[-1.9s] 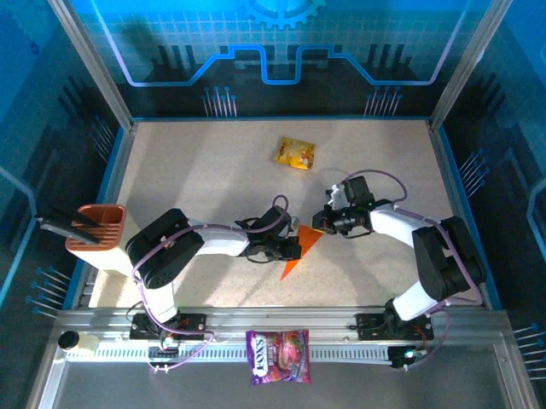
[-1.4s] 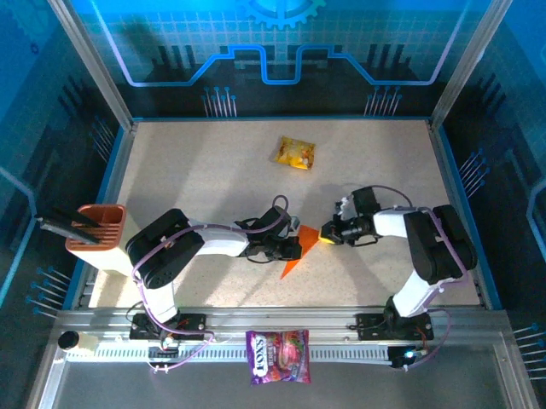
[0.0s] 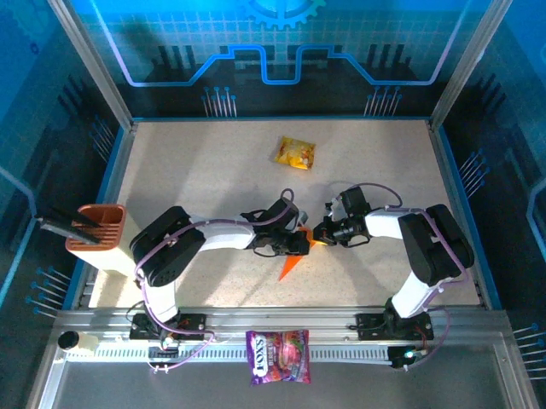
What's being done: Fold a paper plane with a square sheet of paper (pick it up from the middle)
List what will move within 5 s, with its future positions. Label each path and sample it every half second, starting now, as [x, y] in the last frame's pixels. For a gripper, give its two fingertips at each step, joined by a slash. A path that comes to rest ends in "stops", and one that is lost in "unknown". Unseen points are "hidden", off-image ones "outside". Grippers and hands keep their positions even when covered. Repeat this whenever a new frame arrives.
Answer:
orange folded paper plane: [299, 247] [299, 247] [299, 247] [299, 246] [299, 242] [297, 238] [296, 233] [292, 233] [287, 235] [282, 236] [283, 237]
robot's left gripper: [308, 252]/[308, 252] [289, 269]/[290, 269] [283, 258]/[285, 258] [289, 232]/[294, 231] [297, 232]/[304, 231] [301, 234]/[305, 233] [299, 222]/[299, 222] [286, 219]/[286, 218] [284, 217]/[285, 217] [281, 220]/[281, 220] [277, 224]/[289, 223]
robot's right gripper: [313, 239]/[313, 239] [313, 239]/[314, 239] [315, 229]/[319, 231] [317, 243]/[321, 246] [314, 247]/[317, 249] [316, 248]/[318, 249] [315, 238]/[321, 241] [293, 230]/[302, 233] [286, 233]/[294, 235] [290, 234]/[291, 235] [292, 236]/[292, 236]

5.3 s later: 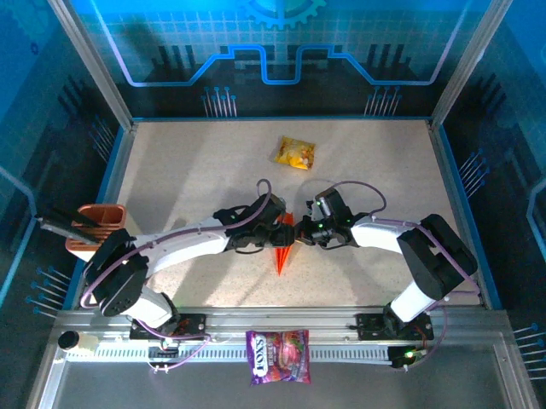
robot's left gripper: [280, 237]/[290, 237] [277, 248]/[289, 248] [277, 250]/[288, 251] [280, 250]/[289, 250] [280, 250]/[283, 250] [279, 251]/[284, 252] [280, 253]/[285, 254] stops
robot's right gripper: [292, 236]/[292, 237] [291, 237]/[292, 237] [292, 237]/[292, 237] [292, 237]/[292, 237] [292, 237]/[292, 237] [292, 238]/[292, 238] [292, 239]/[293, 239] [293, 239]/[294, 240] [299, 234]/[305, 237] [314, 234]/[323, 239] [317, 234]/[326, 239]

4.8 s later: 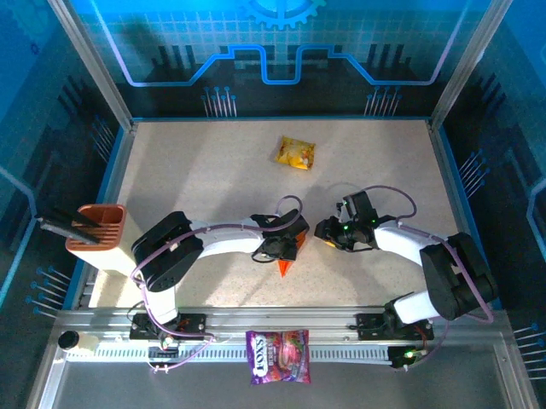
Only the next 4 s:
robot's left gripper: [282, 252]/[289, 253] [278, 254]/[288, 255] [275, 257]/[288, 257] [274, 257]/[288, 257] [274, 248]/[290, 248] [224, 213]/[249, 211] [175, 192]/[205, 189] [172, 199]/[201, 196] [171, 194]/[200, 191]
robot's right gripper: [316, 234]/[324, 239] [326, 231]/[334, 237] [329, 233]/[337, 238] [329, 233]/[337, 238] [333, 229]/[343, 235] [366, 197]/[393, 204] [358, 194]/[383, 192] [352, 194]/[381, 190] [352, 193]/[381, 189]

